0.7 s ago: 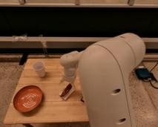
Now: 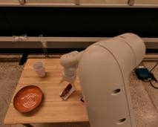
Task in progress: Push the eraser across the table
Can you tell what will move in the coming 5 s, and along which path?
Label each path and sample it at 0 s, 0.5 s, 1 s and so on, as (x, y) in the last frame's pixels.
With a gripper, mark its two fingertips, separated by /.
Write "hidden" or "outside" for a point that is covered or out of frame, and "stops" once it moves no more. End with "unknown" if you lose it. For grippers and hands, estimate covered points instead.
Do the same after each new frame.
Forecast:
robot gripper: (60, 83)/(75, 88) (60, 83)/(75, 88) (60, 83)/(75, 88) (61, 82)/(75, 88) (67, 86)/(81, 92) (73, 90)/(87, 96) (75, 92)/(89, 98) (77, 93)/(90, 99) (78, 94)/(91, 100) (79, 95)/(91, 101) (80, 95)/(90, 101)

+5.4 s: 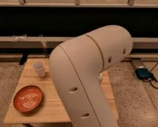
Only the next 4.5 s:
robot gripper: (81, 95)/(90, 101) (81, 94)/(91, 100) (84, 89)/(94, 95) (85, 87)/(94, 93) (86, 86)/(95, 92) (87, 83)/(96, 89) (88, 80)/(98, 86) (90, 77)/(99, 83) (92, 75)/(101, 81) (92, 74)/(102, 80)

